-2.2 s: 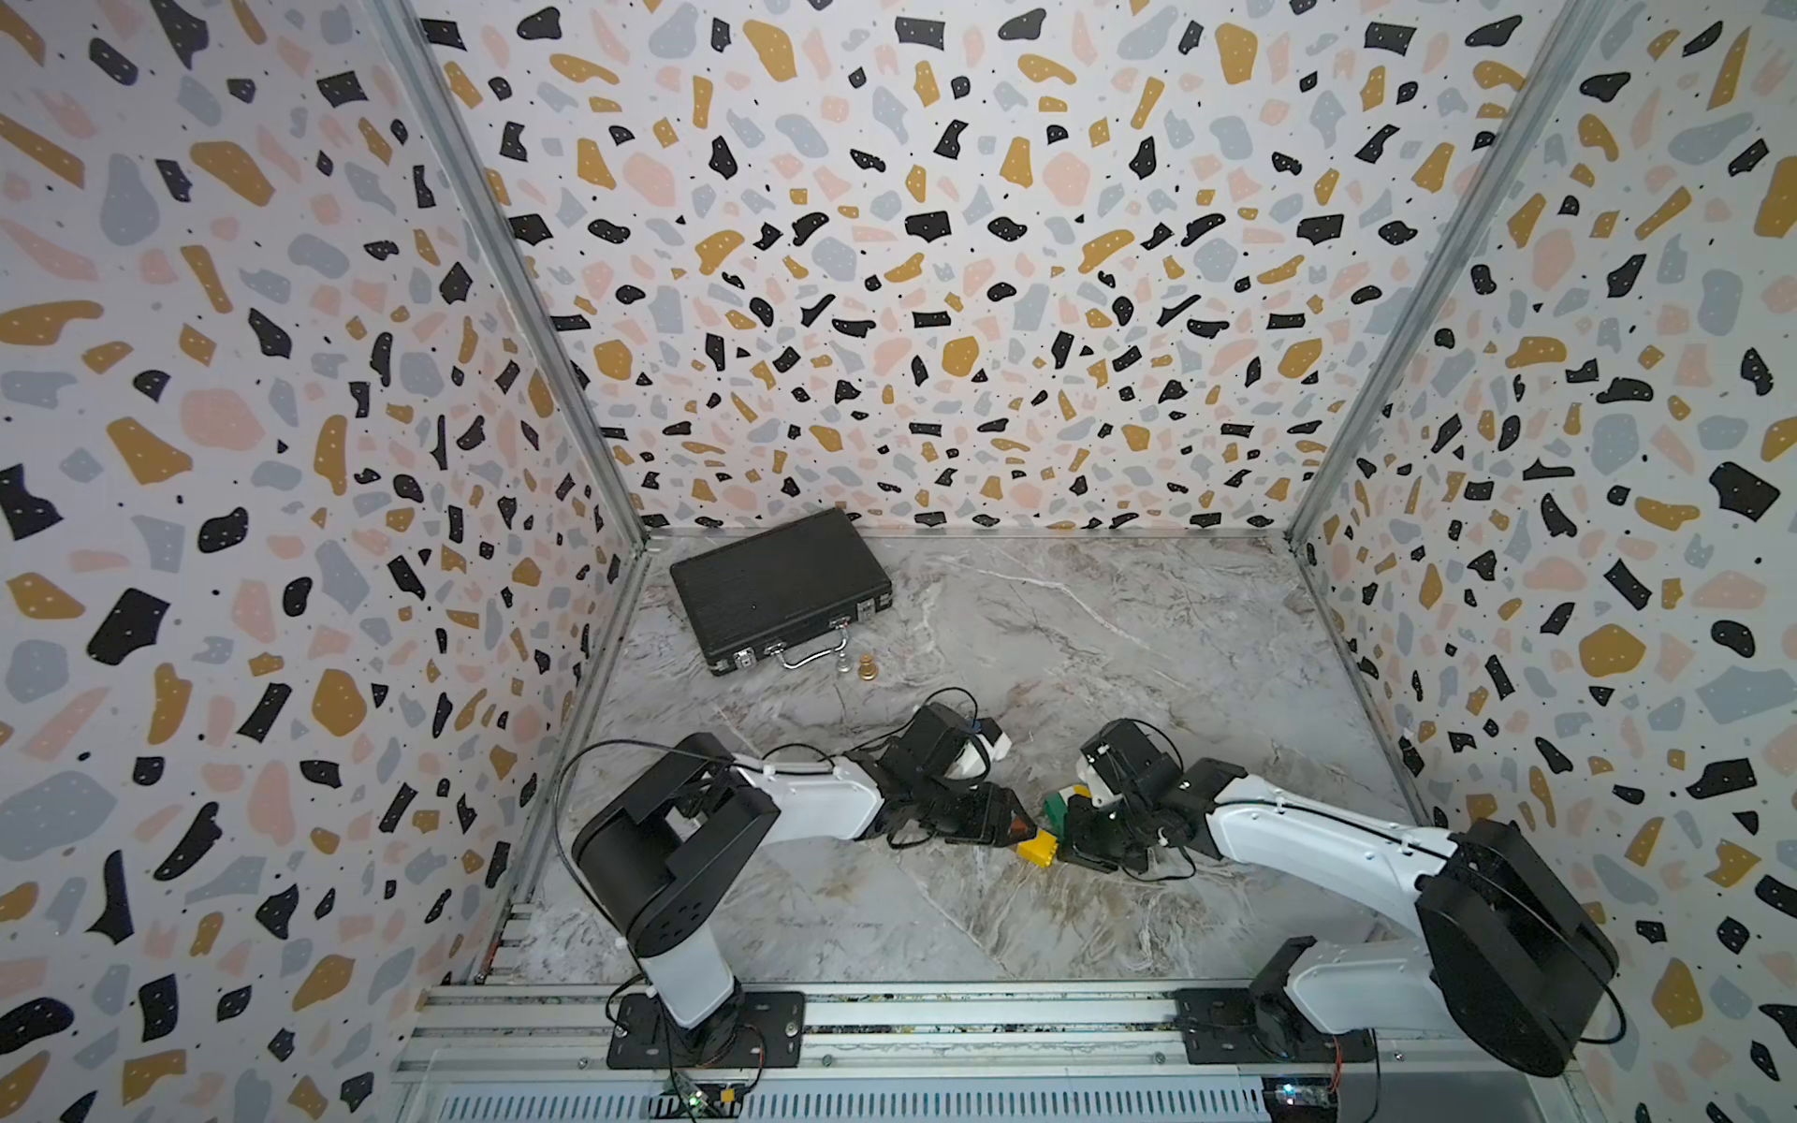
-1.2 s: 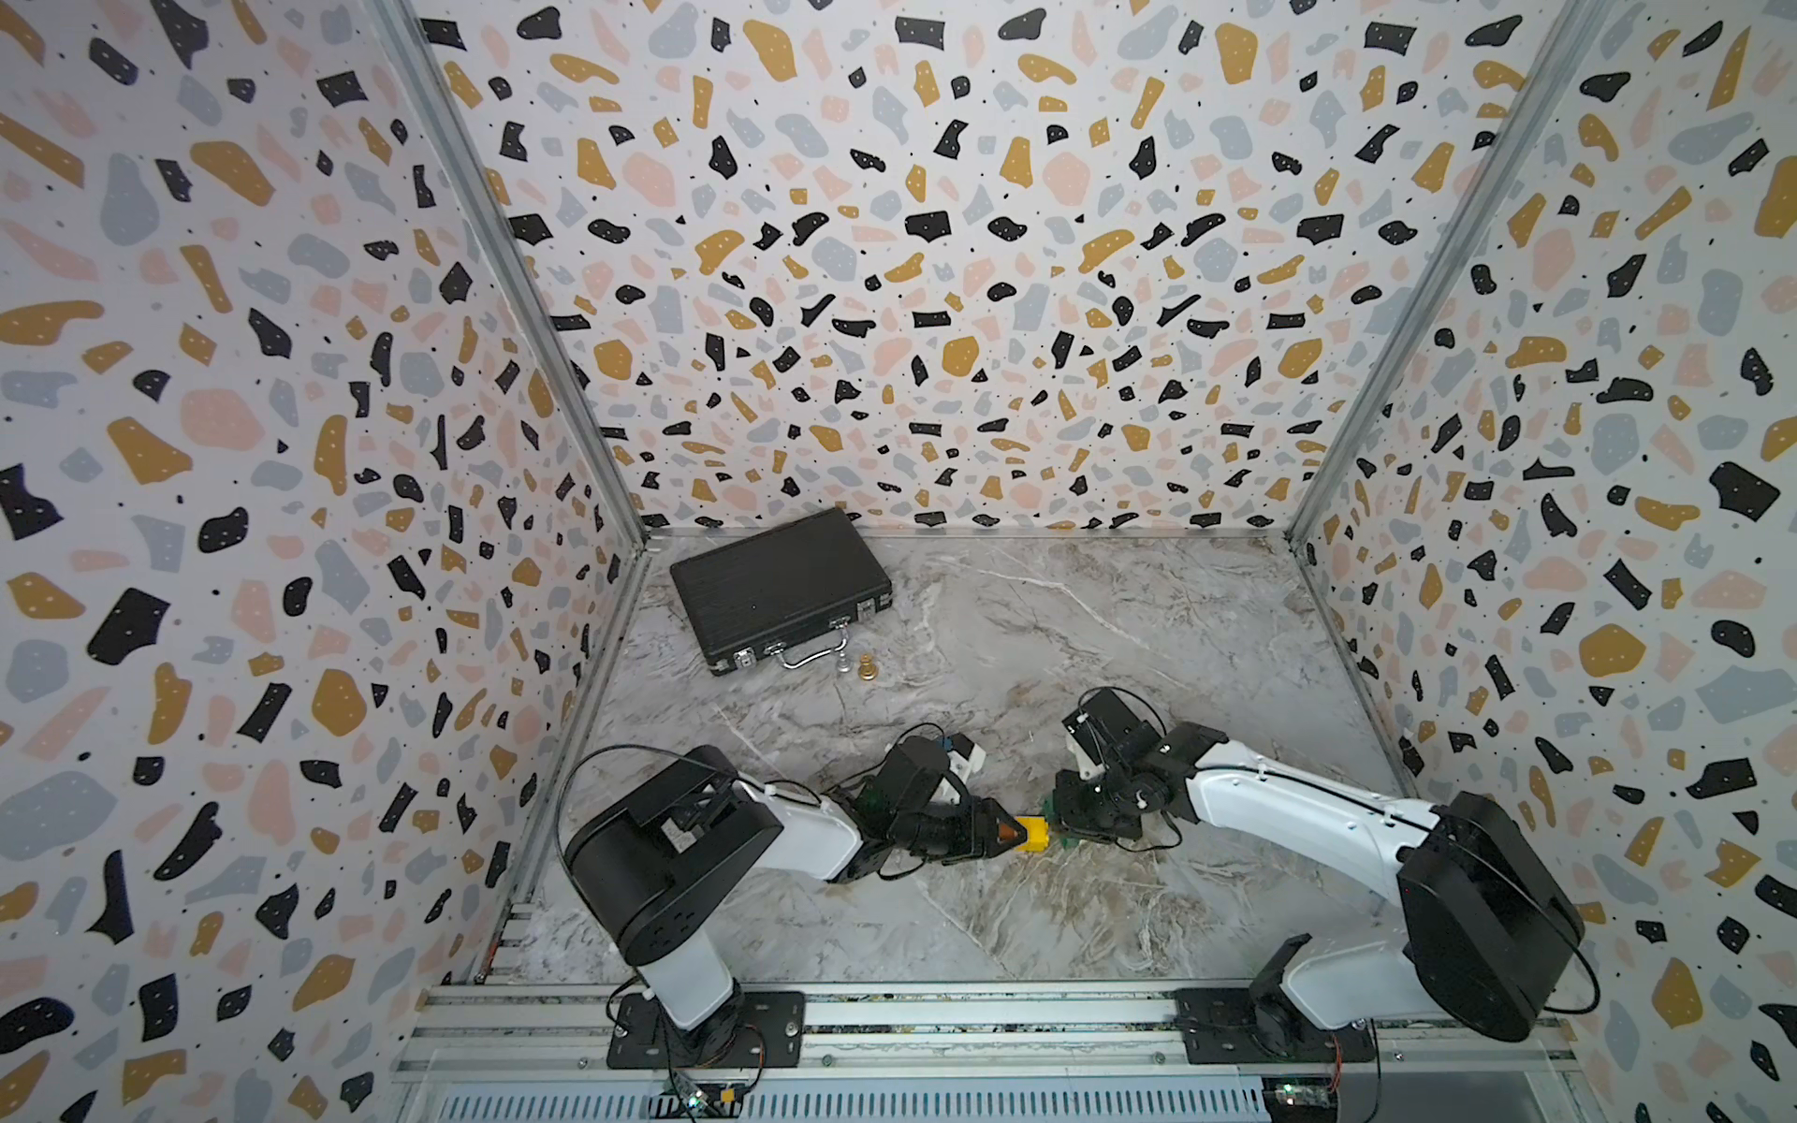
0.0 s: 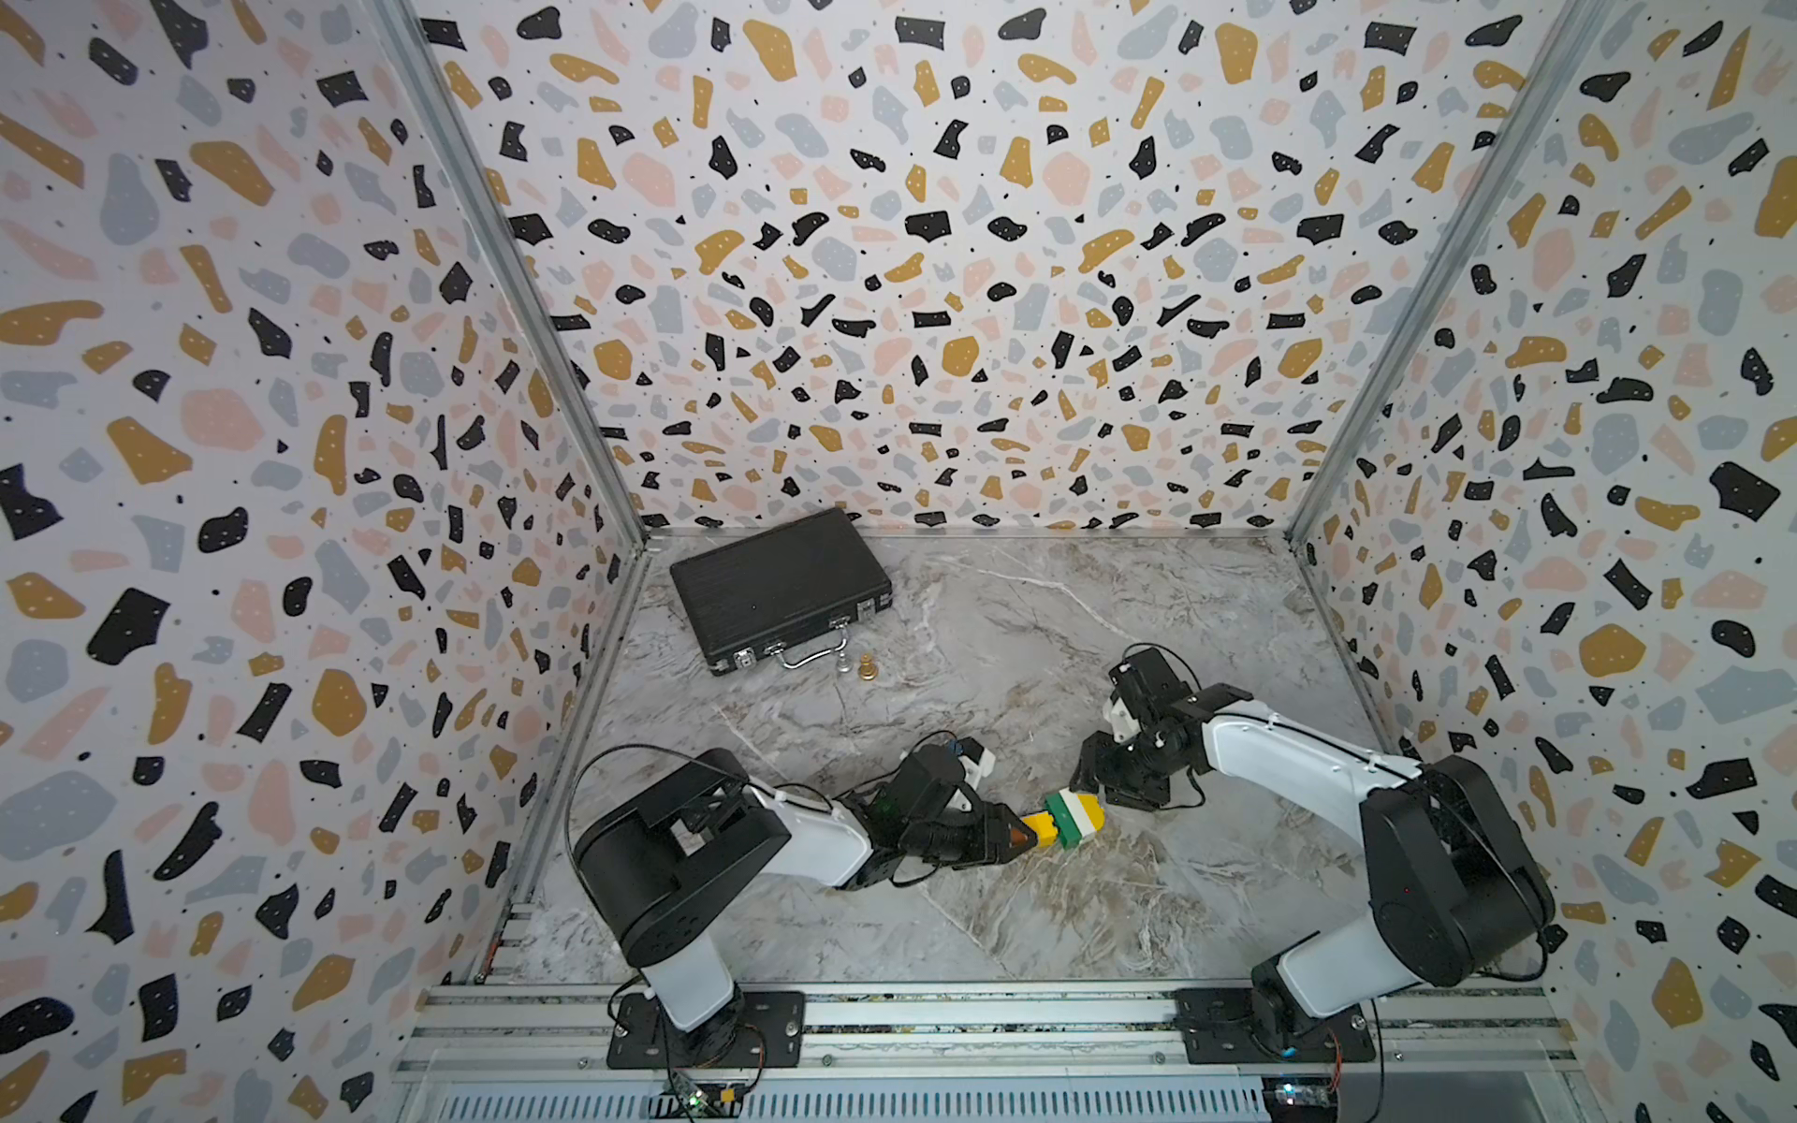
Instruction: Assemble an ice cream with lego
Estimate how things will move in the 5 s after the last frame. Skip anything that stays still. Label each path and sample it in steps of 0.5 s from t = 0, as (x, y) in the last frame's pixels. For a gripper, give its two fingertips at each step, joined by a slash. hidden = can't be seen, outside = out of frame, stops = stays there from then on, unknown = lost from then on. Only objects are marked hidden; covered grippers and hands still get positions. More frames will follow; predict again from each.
robot's left gripper: (1005, 844)/(1034, 839) (1013, 841)/(1041, 834) (1014, 841)/(1040, 831) (1015, 840)/(1041, 829) (1005, 826)/(1032, 817) (1002, 818)/(1028, 808) (982, 824)/(1022, 810) (997, 792)/(1052, 829) (979, 823)/(993, 903) (1025, 791)/(1012, 863) (1029, 809)/(1021, 863)
robot's right gripper: (1071, 787)/(1106, 798) (1070, 795)/(1101, 808) (1075, 795)/(1102, 810) (1076, 793)/(1100, 809) (1074, 794)/(1099, 808) (1068, 802)/(1093, 817) (1074, 802)/(1103, 819) (1098, 818)/(1130, 826) (1101, 805)/(1138, 815) stops

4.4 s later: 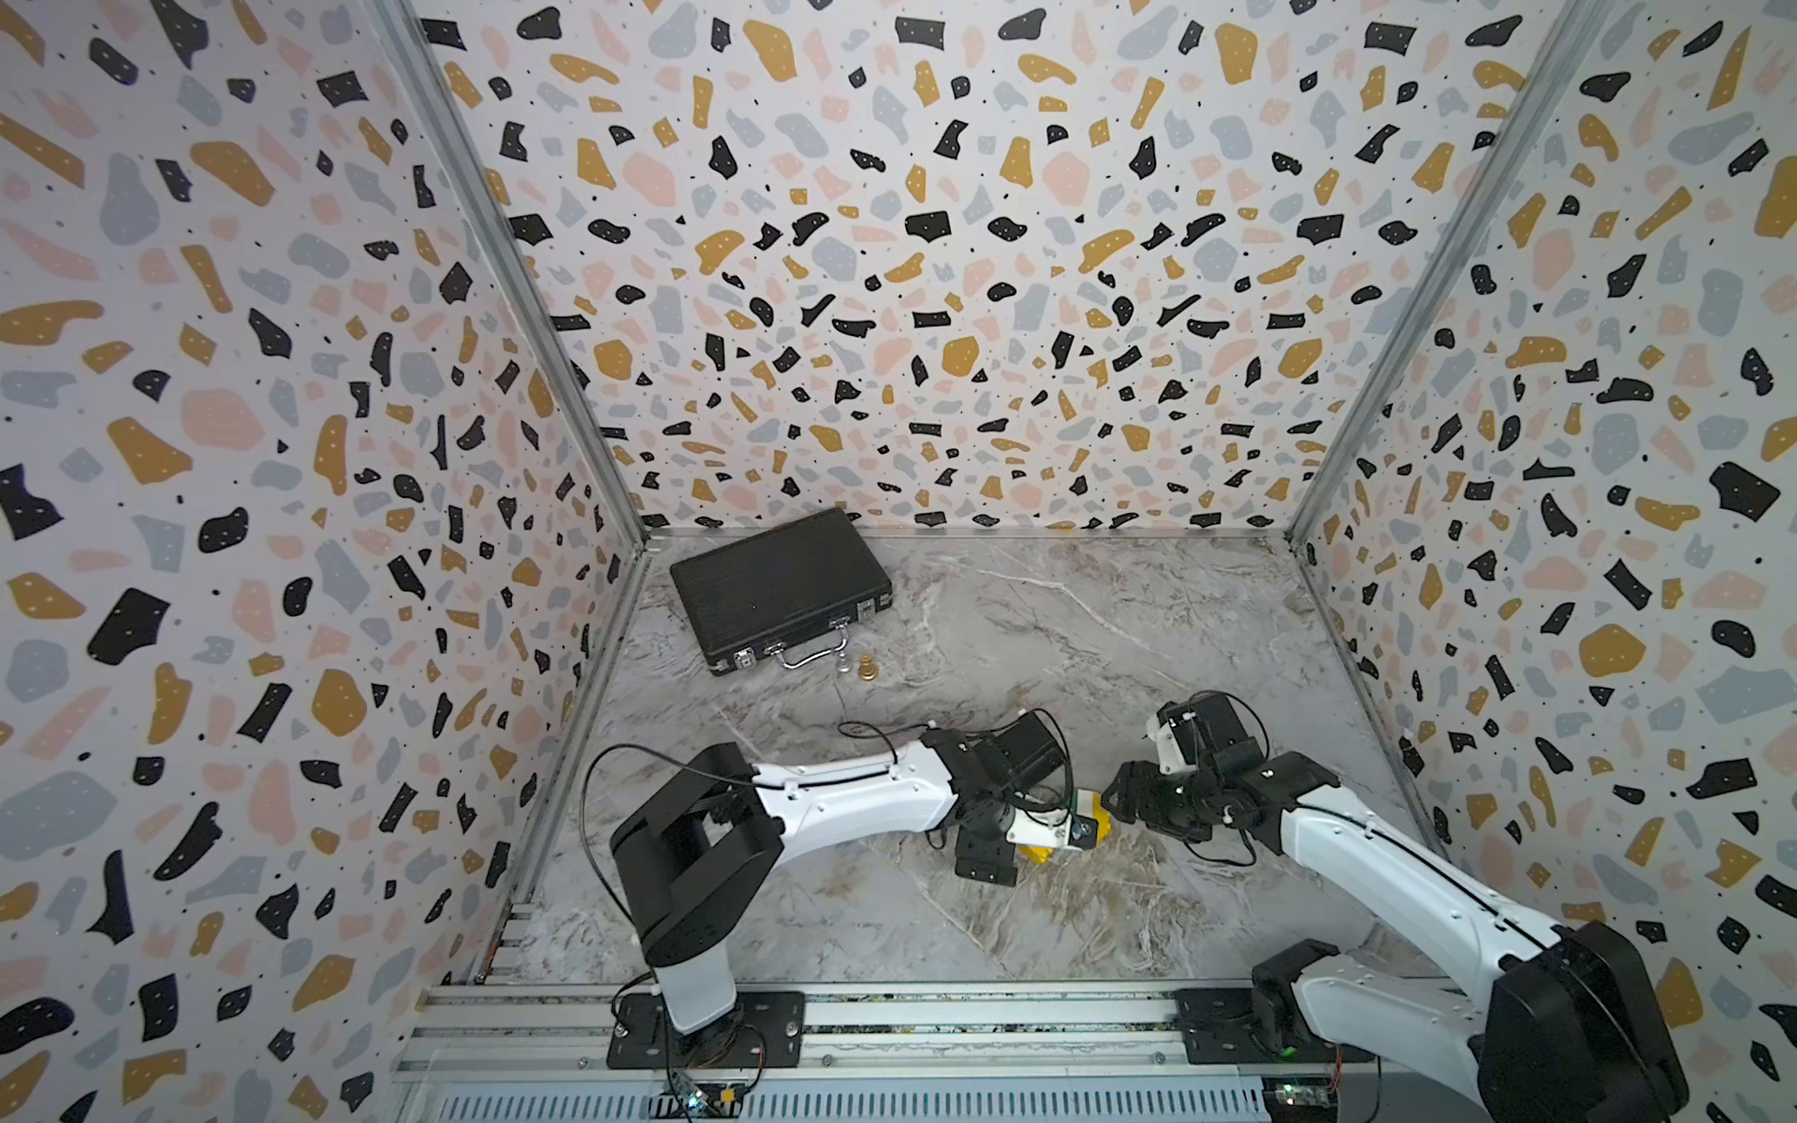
yellow lego brick: (1039, 851) (1042, 848) (1046, 846) (1044, 835) (1043, 827) stops
robot's left gripper: (1014, 795)/(1002, 869) (1030, 801)/(1021, 862) (1027, 819)/(1023, 860) (1024, 818)/(1023, 840) stops
robot's right gripper: (1103, 801)/(1142, 814) (1105, 798)/(1140, 814) (1095, 800)/(1122, 817) (1094, 805)/(1115, 818) (1087, 800)/(1105, 811) (1085, 797)/(1103, 808) (1084, 795)/(1102, 807) (1080, 789)/(1097, 803) (1078, 788)/(1097, 802) (1070, 786)/(1088, 799) (1063, 783)/(1085, 797)

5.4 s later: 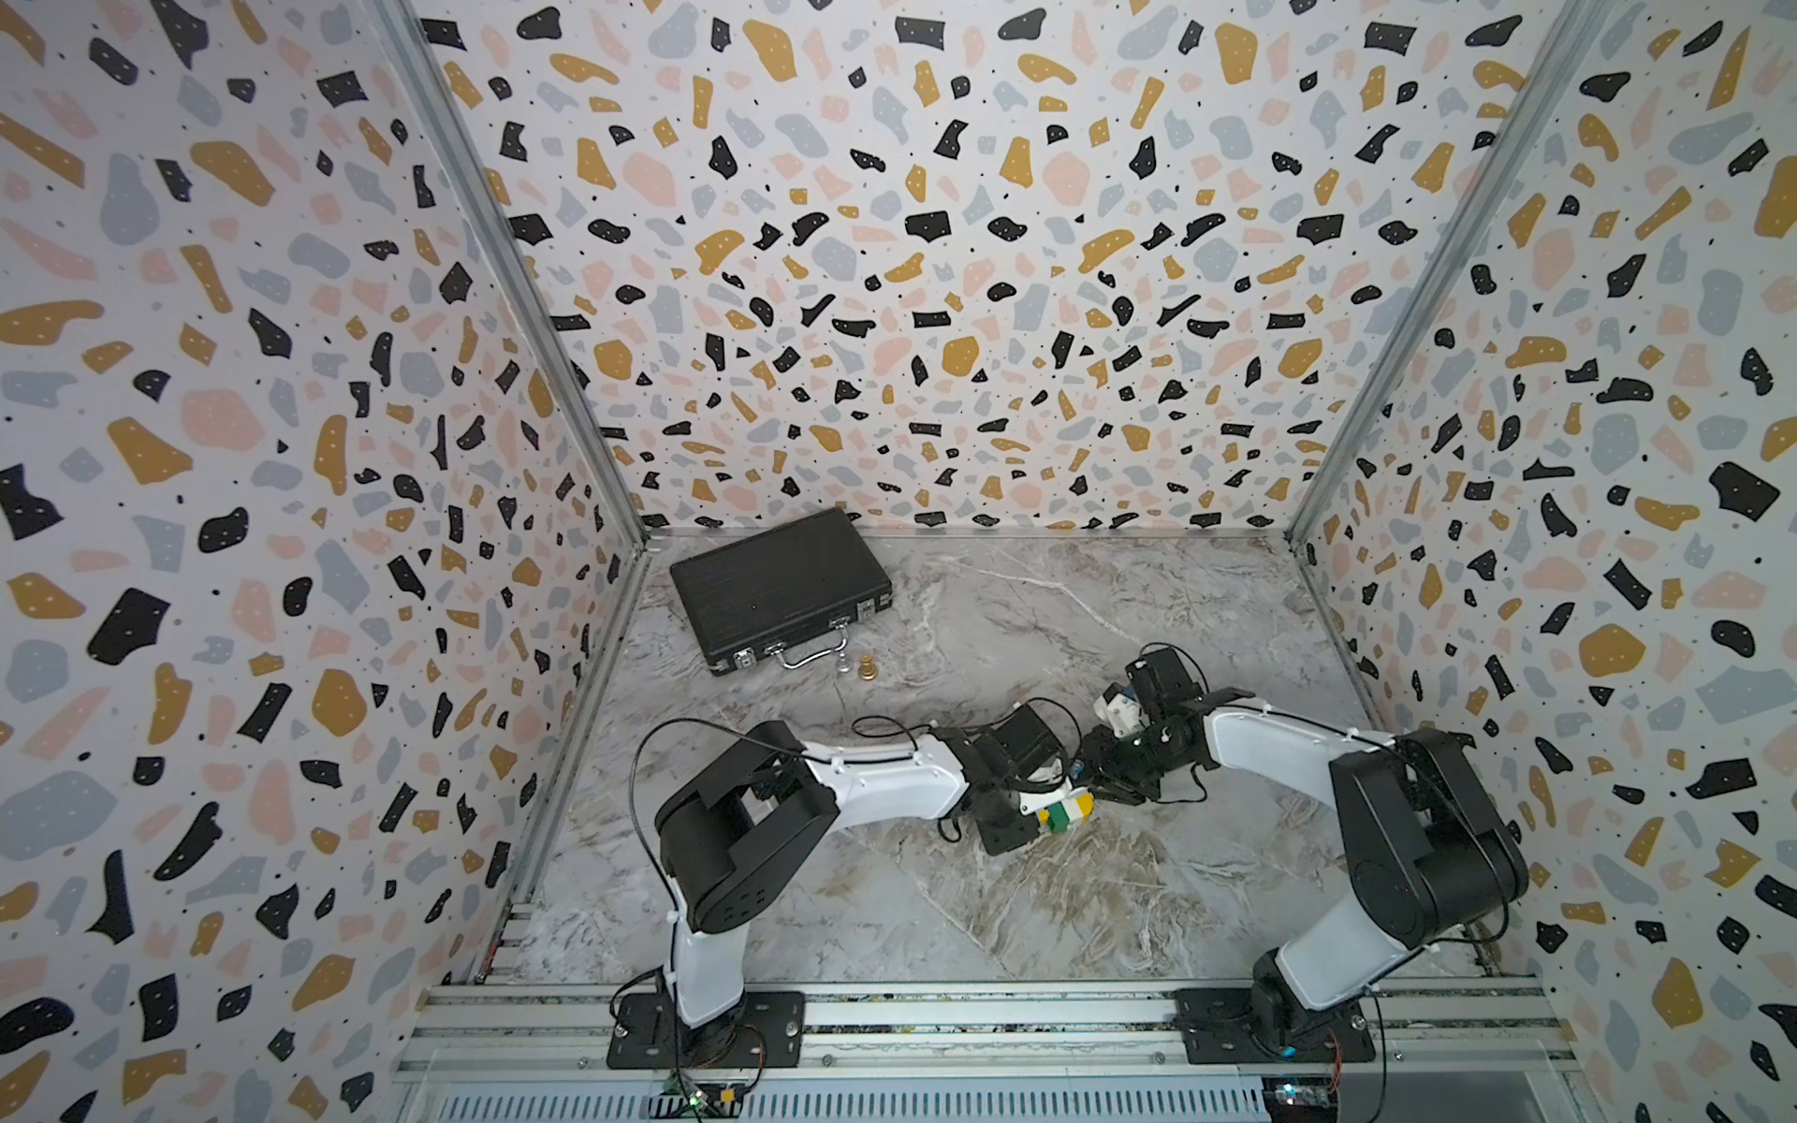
green, white and yellow lego stack: (1070, 809) (1073, 806) (1073, 803) (1069, 802) (1067, 794) (1073, 776) (1098, 757) stops
yellow lego brick: (1042, 820) (1042, 820) (1042, 817) (1039, 816) (1039, 808) (1048, 791) (1072, 774) stops
robot's left gripper: (1018, 813)/(1026, 834) (1014, 819)/(1023, 839) (1012, 818)/(1022, 838) (1011, 815)/(1021, 835) (1026, 800)/(1035, 819) (1053, 777)/(1063, 796) stops
robot's right gripper: (1061, 785)/(1085, 796) (1064, 782)/(1089, 794) (1063, 780)/(1088, 792) (1056, 776)/(1080, 793) (1067, 781)/(1092, 805) (1103, 775)/(1121, 800) (1141, 733)/(1142, 734) (1117, 723)/(1117, 724) (1101, 719)/(1101, 720) (1093, 723)/(1094, 724) (1083, 727)/(1084, 727)

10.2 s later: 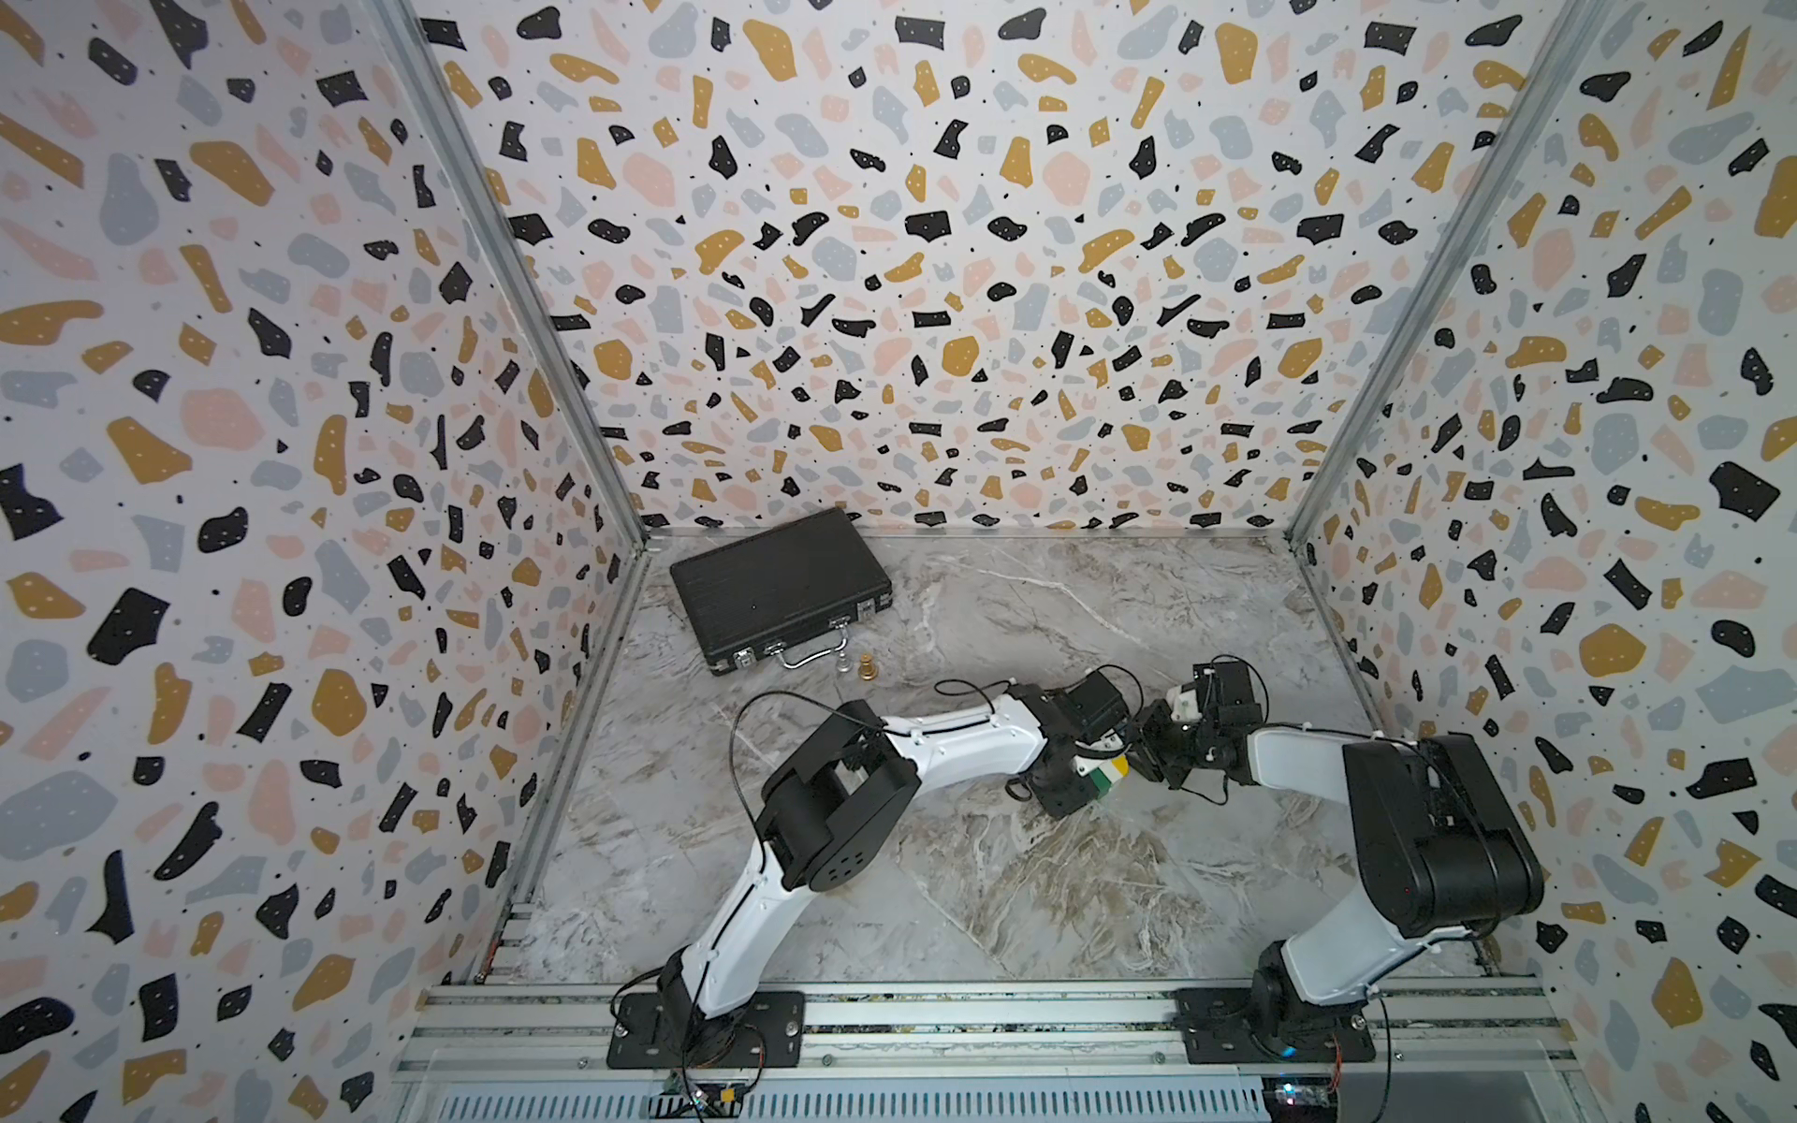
green, white and yellow lego stack: (1106, 769) (1094, 761) (1081, 758) (1067, 761) stops
yellow lego brick: (1078, 789) (1068, 781) (1054, 779) (1039, 786) stops
robot's left gripper: (1055, 783)/(1067, 801) (1045, 775)/(1059, 792) (1042, 765)/(1060, 786) (1028, 749)/(1058, 786) (994, 753)/(1038, 807) (954, 768)/(1008, 819) (774, 654)/(856, 658) (678, 688)/(753, 673) (700, 702)/(770, 694) stops
robot's right gripper: (1104, 741)/(1114, 758) (1098, 734)/(1108, 752) (1087, 736)/(1098, 756) (1079, 735)/(1094, 756) (1064, 744)/(1080, 766) (1087, 739)/(1107, 760) (1176, 689)/(1240, 718) (1229, 694)/(1298, 723) (1212, 701)/(1284, 714) (1205, 678)/(1275, 689) (1194, 689)/(1263, 696)

